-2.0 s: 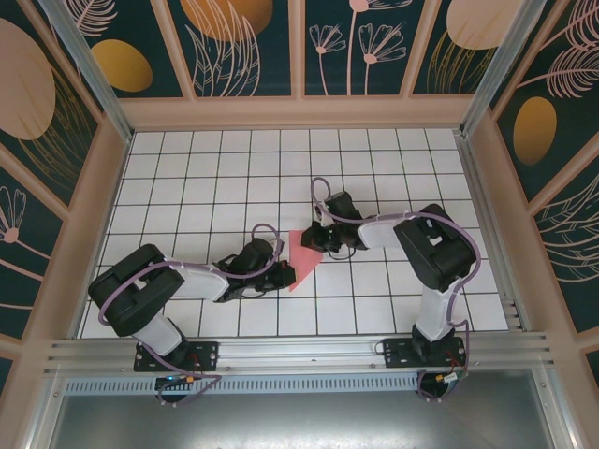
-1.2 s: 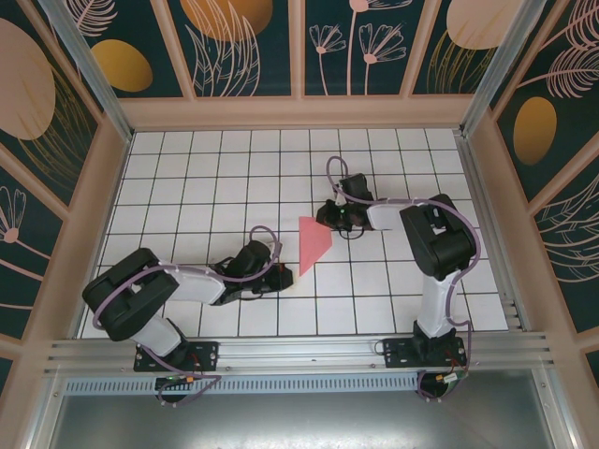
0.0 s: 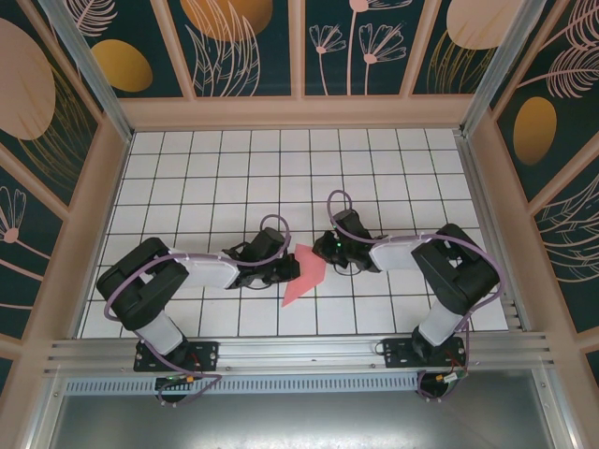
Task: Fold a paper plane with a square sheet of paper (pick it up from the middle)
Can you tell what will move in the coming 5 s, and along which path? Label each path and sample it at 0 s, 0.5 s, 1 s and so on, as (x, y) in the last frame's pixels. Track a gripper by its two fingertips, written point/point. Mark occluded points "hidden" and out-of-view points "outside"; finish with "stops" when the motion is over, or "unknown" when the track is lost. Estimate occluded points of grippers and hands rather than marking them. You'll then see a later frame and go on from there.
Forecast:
robot's left gripper: (297, 272)/(298, 272) (297, 272)/(297, 272) (297, 272)/(297, 272) (298, 273)/(298, 273) (298, 272)/(298, 272) (298, 272)/(298, 272) (307, 265)/(307, 265) (299, 277)/(299, 277) (299, 277)/(299, 277) (298, 272)/(299, 272) (299, 284)/(301, 284)
robot's right gripper: (316, 249)/(317, 250) (333, 234)/(335, 235) (309, 251)/(309, 251) (325, 244)/(326, 245) (313, 241)/(314, 241) (312, 257)/(313, 257) (312, 257)/(313, 257) (312, 256)/(313, 256) (299, 255)/(301, 256) stops

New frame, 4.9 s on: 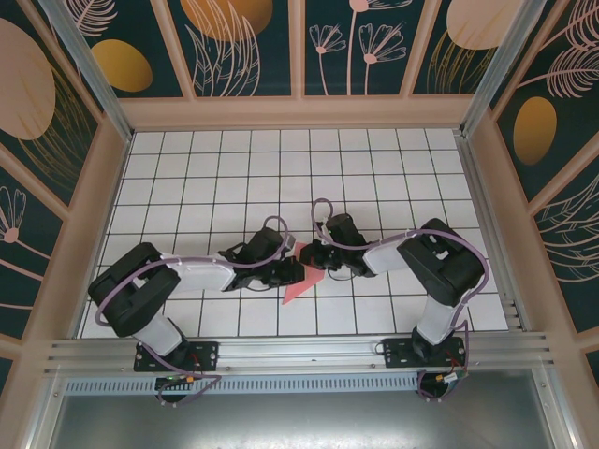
robot's left gripper: (303, 277)/(305, 276) (291, 291)/(293, 291) (288, 281)/(291, 281) (291, 295)/(294, 294) (289, 299)/(292, 298) (283, 301)/(286, 301) (275, 306)/(278, 305) (294, 274)/(297, 273) (293, 283)/(295, 283) (293, 283)/(295, 283) (299, 265)/(302, 265)

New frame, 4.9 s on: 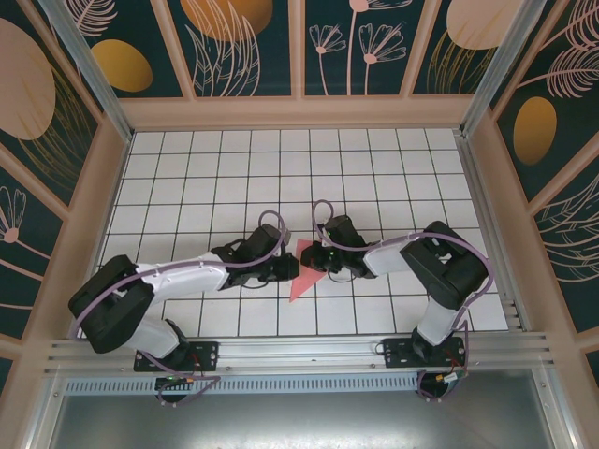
robot's left gripper: (294, 270)/(298, 270) (302, 275)/(304, 275) (300, 280)/(301, 280) (300, 279)/(300, 279) (299, 279)/(301, 279) (294, 258)/(302, 258) (287, 266)/(296, 266) stops
robot's right gripper: (301, 260)/(302, 260) (301, 259)/(302, 260) (302, 259)/(303, 259) (325, 233)/(327, 234) (323, 228)/(327, 230) (319, 256)/(330, 263) (317, 266)/(328, 274) (313, 263)/(323, 271) (307, 255)/(318, 263) (306, 252)/(315, 259) (305, 254)/(311, 259)

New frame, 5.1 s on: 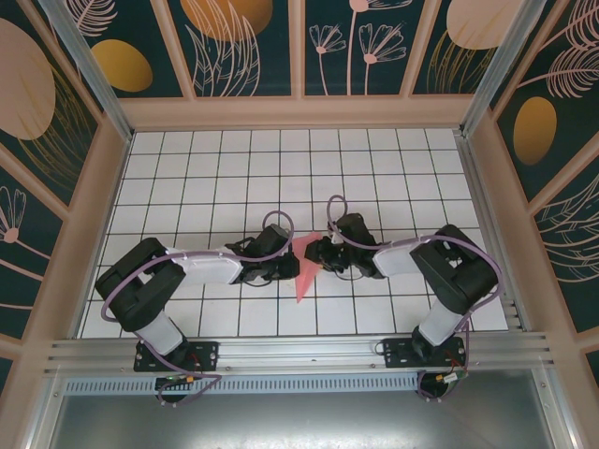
pink folded paper: (306, 263) (310, 252) (339, 220) (331, 237) (323, 254) (319, 251) (318, 253) (317, 257) stops
robot's left gripper: (293, 269)/(297, 269) (289, 257)/(296, 257) (258, 242)/(268, 240) (236, 242)/(247, 238) (229, 243)/(240, 238) (231, 246)/(243, 241) (240, 247)/(252, 243) (245, 251)/(257, 246) (252, 250)/(265, 246) (259, 253)/(272, 249) (272, 250)/(285, 246)
robot's right gripper: (304, 255)/(309, 258) (309, 243)/(311, 244) (340, 207)/(342, 207) (346, 218)/(349, 217) (311, 249)/(322, 245) (311, 226)/(324, 227) (313, 236)/(321, 238) (323, 243)/(329, 249) (323, 236)/(331, 243) (319, 256)/(321, 257) (325, 268)/(328, 269)

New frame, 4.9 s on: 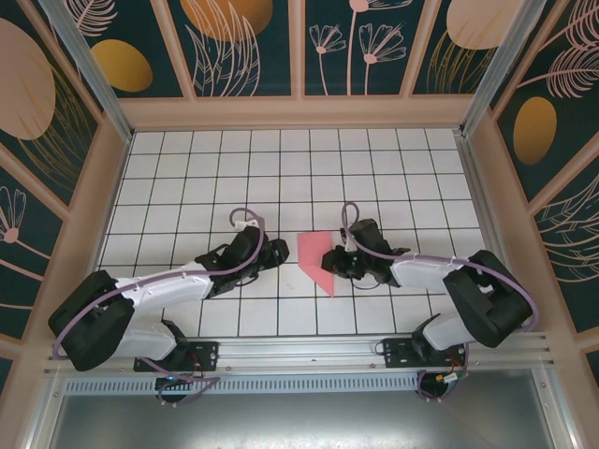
robot's left gripper: (271, 251)/(284, 247) (278, 247)/(292, 243) (283, 245)/(298, 239) (292, 250)/(307, 244) (298, 255)/(310, 249) (306, 252)/(315, 248) (310, 249)/(319, 245) (312, 245)/(314, 244) (305, 248)/(305, 248) (300, 248)/(307, 243) (304, 244)/(313, 240)

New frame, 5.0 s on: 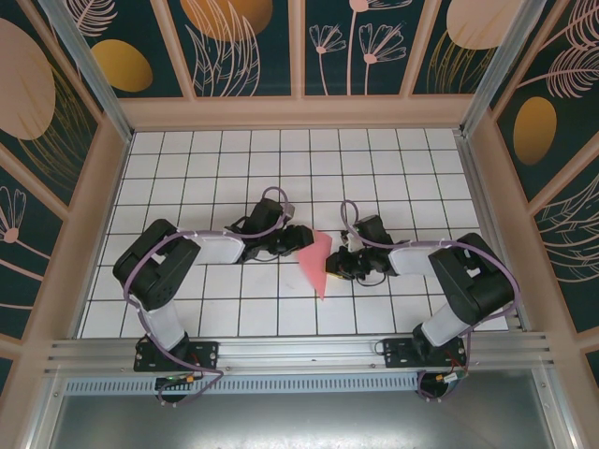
pink folded paper: (314, 259) (314, 259) (310, 258) (309, 256) (307, 254) (308, 254) (309, 255) (304, 256) (303, 258) stops
robot's left gripper: (304, 244)/(313, 240) (306, 242)/(307, 242) (298, 242)/(298, 242) (297, 240)/(297, 239) (297, 238)/(297, 238) (297, 238)/(298, 238) (297, 238)/(298, 238) (283, 239)/(293, 230) (269, 235)/(281, 225) stops
robot's right gripper: (325, 269)/(328, 271) (324, 269)/(328, 270) (330, 239)/(342, 241) (320, 258)/(334, 252) (311, 273)/(325, 263) (310, 275)/(319, 268) (312, 270)/(316, 266) (317, 270)/(317, 269) (312, 274)/(312, 274) stops

